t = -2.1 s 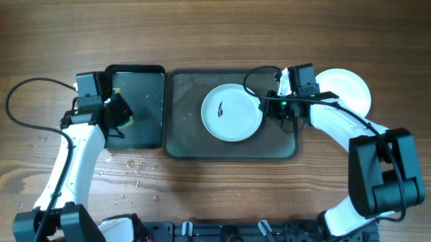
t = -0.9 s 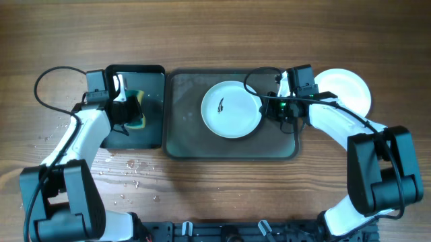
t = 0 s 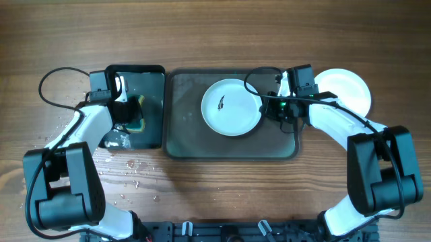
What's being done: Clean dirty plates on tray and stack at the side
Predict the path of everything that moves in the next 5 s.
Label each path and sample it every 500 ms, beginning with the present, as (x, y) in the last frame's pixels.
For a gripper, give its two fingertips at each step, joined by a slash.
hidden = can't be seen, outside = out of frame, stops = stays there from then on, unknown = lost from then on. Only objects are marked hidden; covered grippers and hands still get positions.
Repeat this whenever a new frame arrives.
green and yellow sponge: (134, 114) (137, 112) (122, 73) (125, 78) (128, 88) (129, 90) (146, 76) (188, 78) (209, 90) (210, 95) (215, 97)
robot's left gripper: (133, 114)/(139, 112) (137, 111)/(138, 111) (121, 73)/(122, 73) (126, 77)/(126, 77) (128, 83)/(128, 83) (124, 88)/(124, 88) (145, 70)/(145, 70) (196, 77)/(196, 77) (211, 88)/(211, 88) (212, 94)/(212, 94) (220, 96)/(220, 96)

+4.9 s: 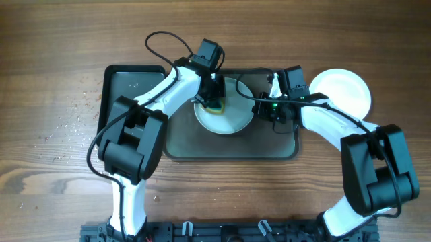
green and yellow sponge: (214, 97) (217, 95) (218, 99) (219, 97) (222, 101) (222, 106) (229, 106) (228, 101) (216, 96) (172, 88) (137, 103)
robot's left gripper: (218, 97)/(219, 97) (221, 96)/(221, 96) (227, 101)/(227, 101) (222, 88)/(222, 88) (224, 99)/(224, 99) (224, 103)/(224, 103) (238, 104)/(238, 104) (227, 99)/(228, 99) (243, 107)/(243, 107) (162, 86)/(163, 85) (130, 106)/(138, 103)

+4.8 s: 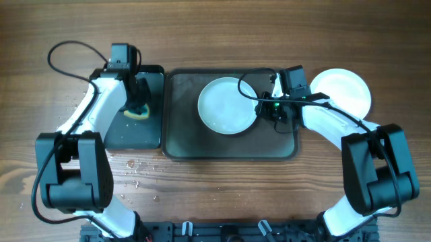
white plate with a dark smear at first: (228, 106) (227, 105) (227, 105) (225, 104) (210, 96) (177, 86) (154, 83) (143, 81) (139, 77) (137, 85) (137, 91)
robot's left gripper: (137, 99)/(138, 99) (119, 105)/(145, 97) (85, 66)/(121, 52) stops
robot's right gripper: (256, 109)/(256, 109) (256, 109)/(256, 109) (253, 108)/(259, 110) (252, 108)/(252, 108) (244, 100)/(245, 100) (206, 81)/(206, 81) (186, 72)/(186, 72) (173, 67)/(174, 67) (164, 61)/(165, 61) (152, 62)/(152, 62) (140, 72)/(140, 72)

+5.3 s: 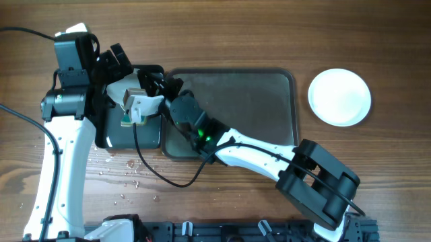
white plate with a dark smear at first: (137, 91) (139, 97) (150, 91) (208, 79) (293, 57) (327, 84) (337, 96) (339, 97) stops
robot's right gripper: (139, 71)/(139, 71) (150, 74)/(150, 74) (169, 79)/(169, 79) (240, 57)/(240, 57) (324, 62)/(324, 62) (361, 99)/(361, 99) (363, 107)/(369, 113) (330, 97)/(349, 108) (304, 95)/(304, 95) (305, 98)/(305, 98) (298, 96)/(309, 98)

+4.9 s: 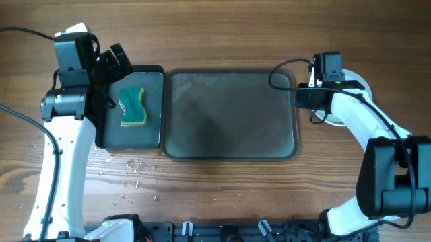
robot's right gripper: (305, 98)/(309, 98) (283, 93)/(312, 97) (283, 91)/(312, 95) (283, 92)/(312, 96) (299, 62)/(334, 65) (329, 80)/(373, 78) (323, 115)/(363, 111) (323, 117)/(363, 113) (317, 121)/(353, 123) stops

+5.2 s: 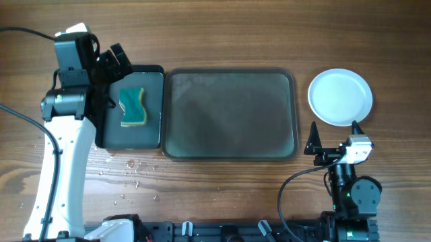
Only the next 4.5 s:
robot's left gripper: (85, 66)/(121, 52) (86, 69)/(121, 55) (64, 81)/(105, 64) (72, 134)/(112, 118) (78, 163)/(117, 152) (74, 122)/(113, 120) (101, 120)/(135, 119) (111, 130)/(143, 126) stops

